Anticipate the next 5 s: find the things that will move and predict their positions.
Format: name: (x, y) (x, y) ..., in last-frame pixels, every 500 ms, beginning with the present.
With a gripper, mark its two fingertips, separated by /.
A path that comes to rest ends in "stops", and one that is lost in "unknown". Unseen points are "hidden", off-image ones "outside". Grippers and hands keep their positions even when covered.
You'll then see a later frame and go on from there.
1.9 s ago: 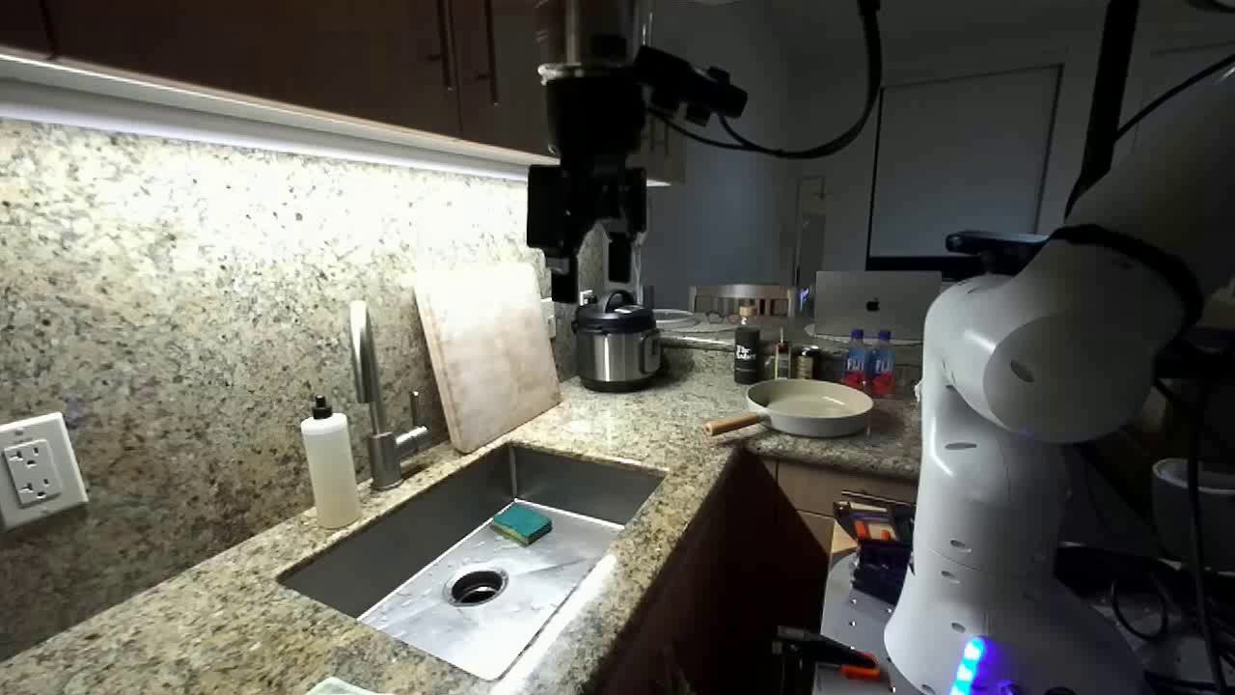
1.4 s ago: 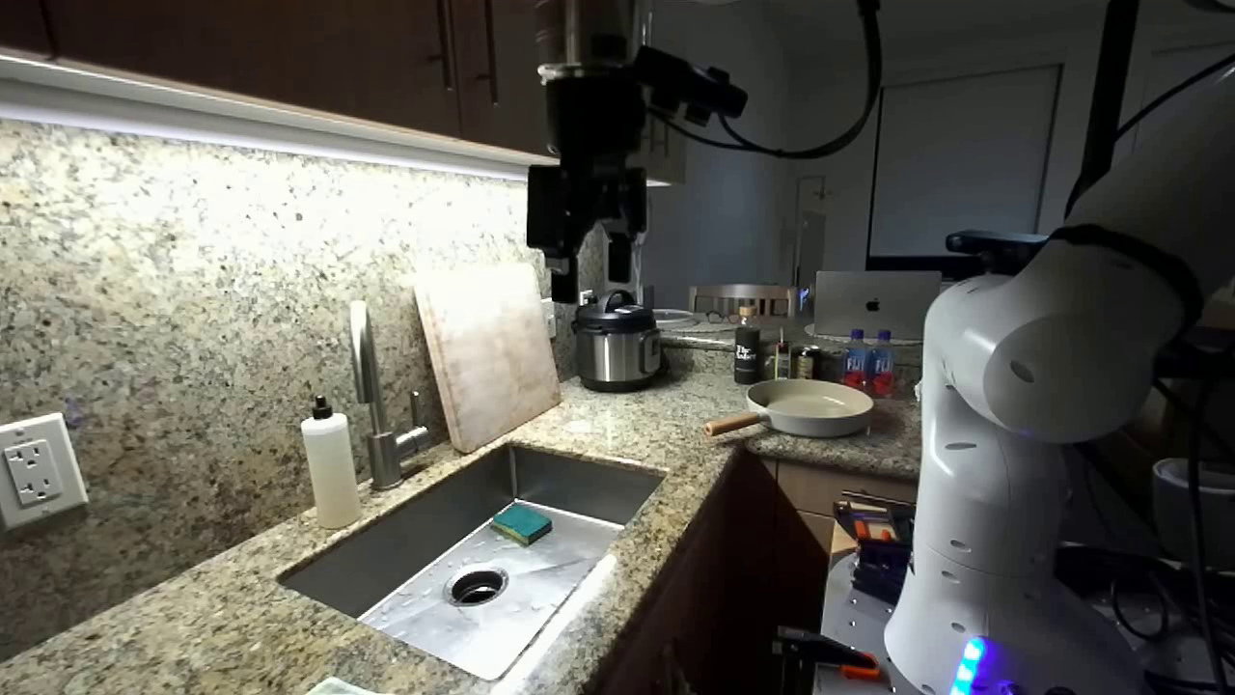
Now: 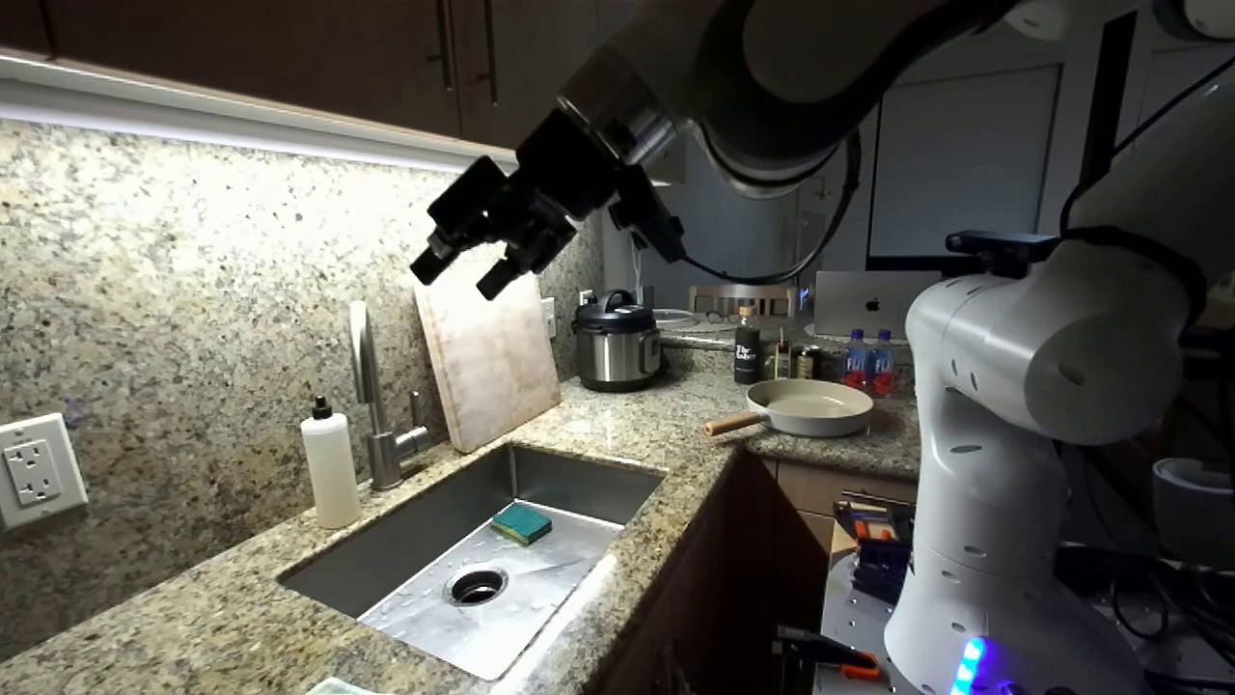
gripper: (484, 295)/(424, 280) (418, 240)/(354, 221) (417, 245)/(352, 227) (419, 262)/(354, 252) (415, 271)/(351, 268) (417, 285)/(353, 286) (417, 306)/(352, 311) stops

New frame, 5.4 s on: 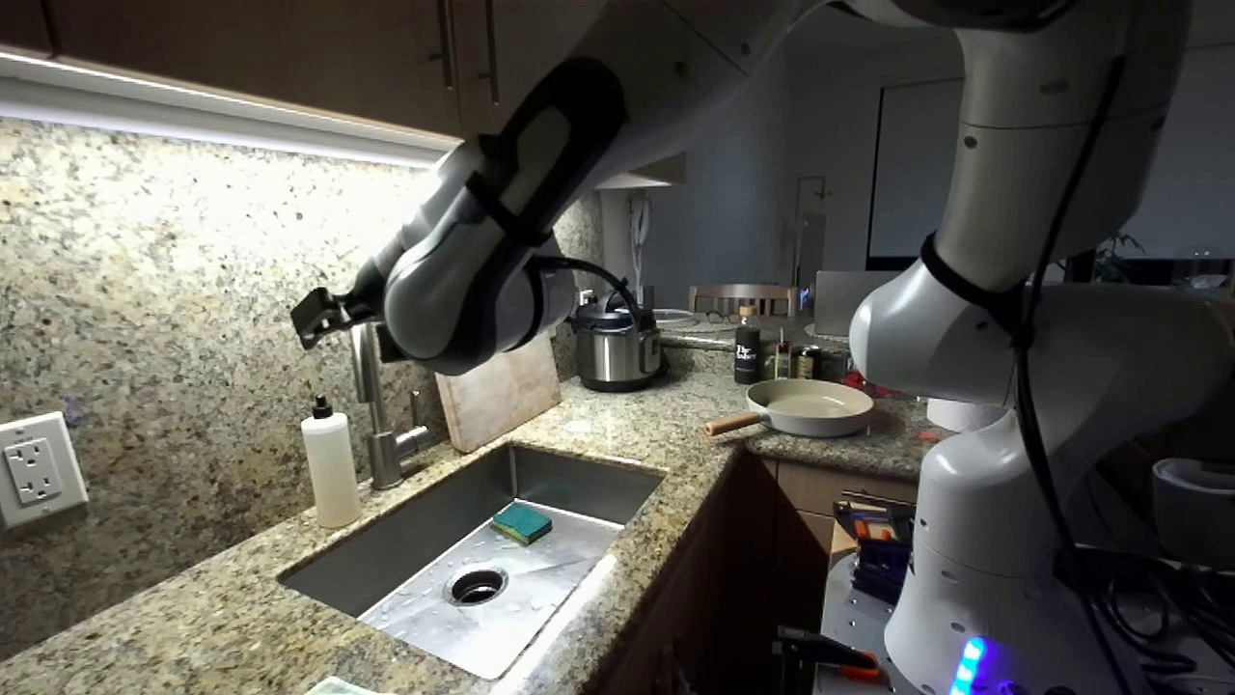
curved metal faucet spout: (365, 361) (365, 361) (365, 361) (365, 361) (365, 361) (367, 361) (368, 361) (372, 360) (393, 352) (410, 346) (413, 346)
gripper: (378, 335)/(308, 340) (376, 339)/(306, 345) (361, 348)/(289, 358) (415, 362)/(356, 379) (408, 357)/(350, 373) (408, 352)/(350, 364) (408, 354)/(351, 367) (422, 358)/(365, 370) (463, 359)/(409, 372) (537, 349)/(488, 360) (537, 349)/(489, 359)

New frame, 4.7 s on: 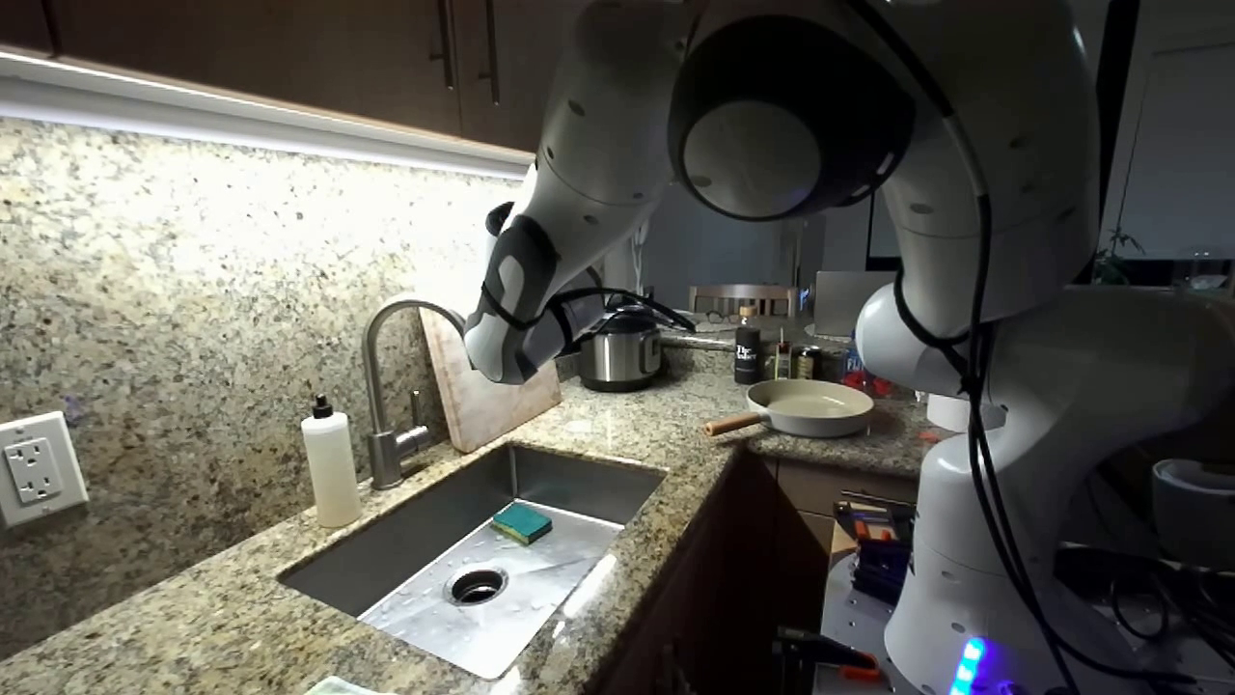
gripper: (537, 349)/(489, 359) (537, 349)/(489, 359) (531, 346)/(483, 357) (502, 327)/(456, 342) (489, 316)/(446, 331) (479, 315)/(435, 329) (430, 300)/(384, 312) (425, 303)/(379, 317) (427, 356)/(380, 371) (488, 348)/(441, 363) (493, 346)/(442, 357)

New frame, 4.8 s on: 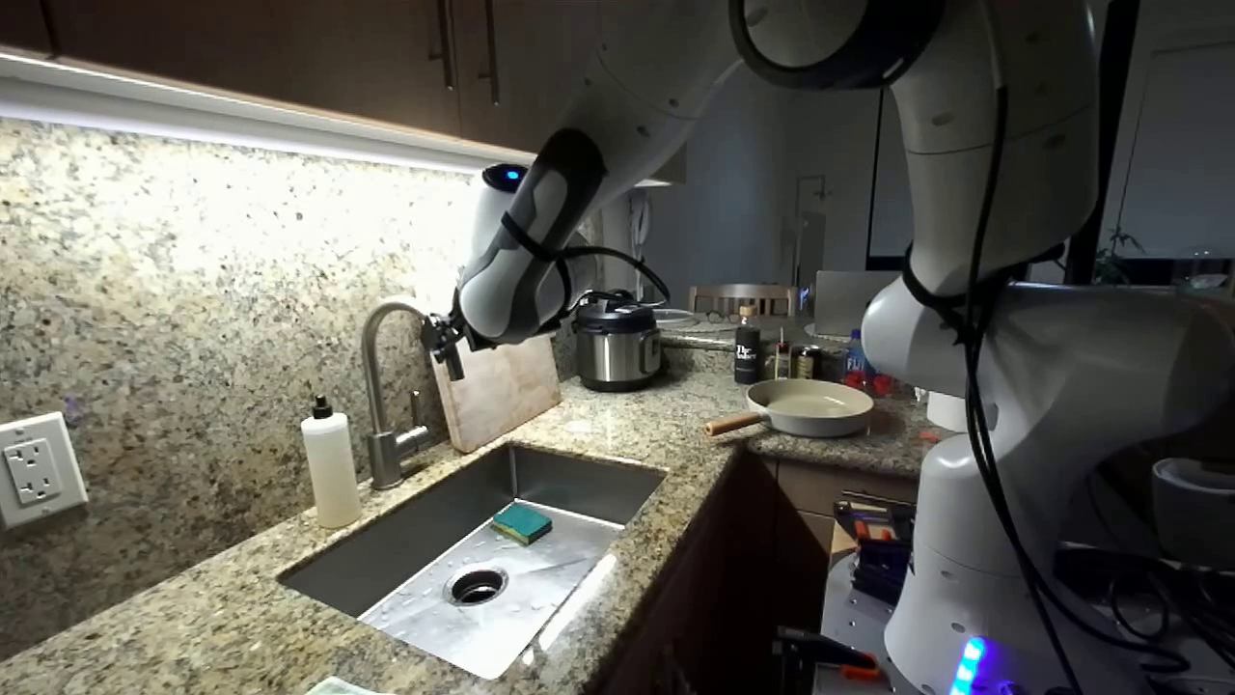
gripper: (490, 345)/(441, 357) (501, 360)/(450, 374) (530, 370)/(480, 387) (539, 368)/(489, 384) (567, 357)/(520, 371) (554, 340)/(509, 348) (533, 329)/(491, 333) (531, 332)/(490, 336) (529, 328)/(487, 330) (512, 329)/(471, 323) (504, 374)/(466, 362)

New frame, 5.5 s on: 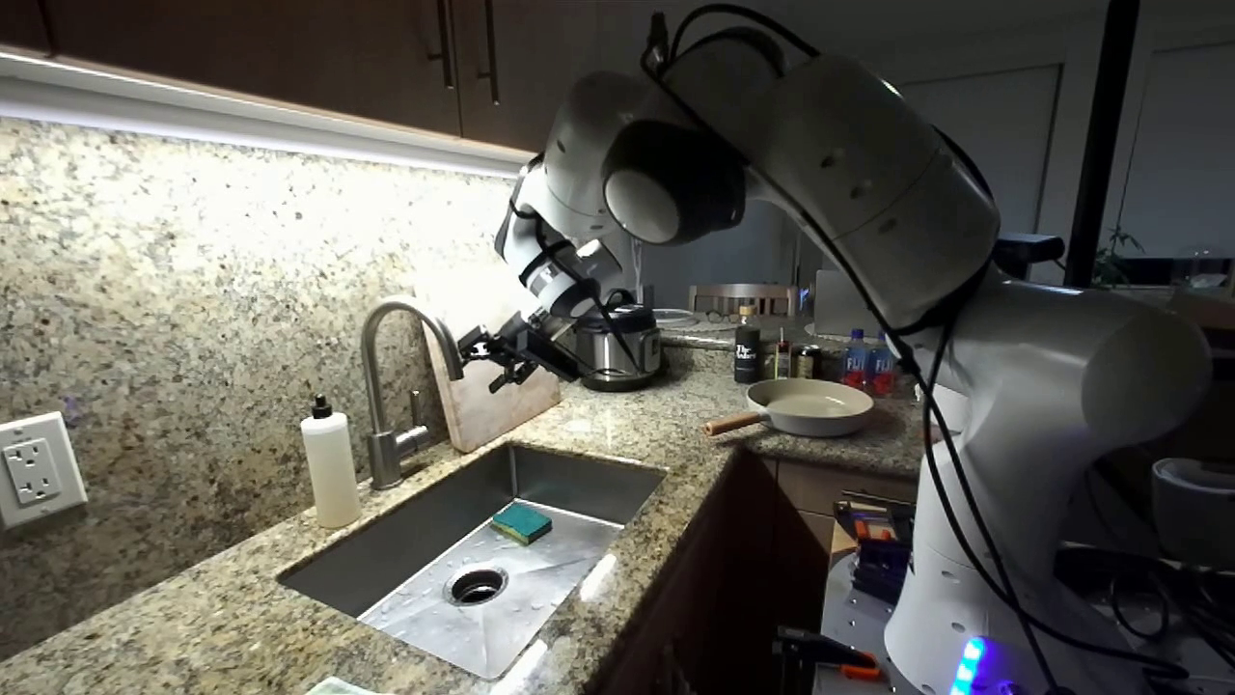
gripper: (489, 390)/(453, 372) (471, 393)/(438, 373) (464, 391)/(432, 371) (456, 389)/(423, 373) (441, 389)/(407, 374) (443, 392)/(408, 380) (439, 390)/(404, 380) (434, 391)/(399, 381) (432, 392)/(397, 382) (432, 393)/(397, 383) (433, 402)/(397, 394)

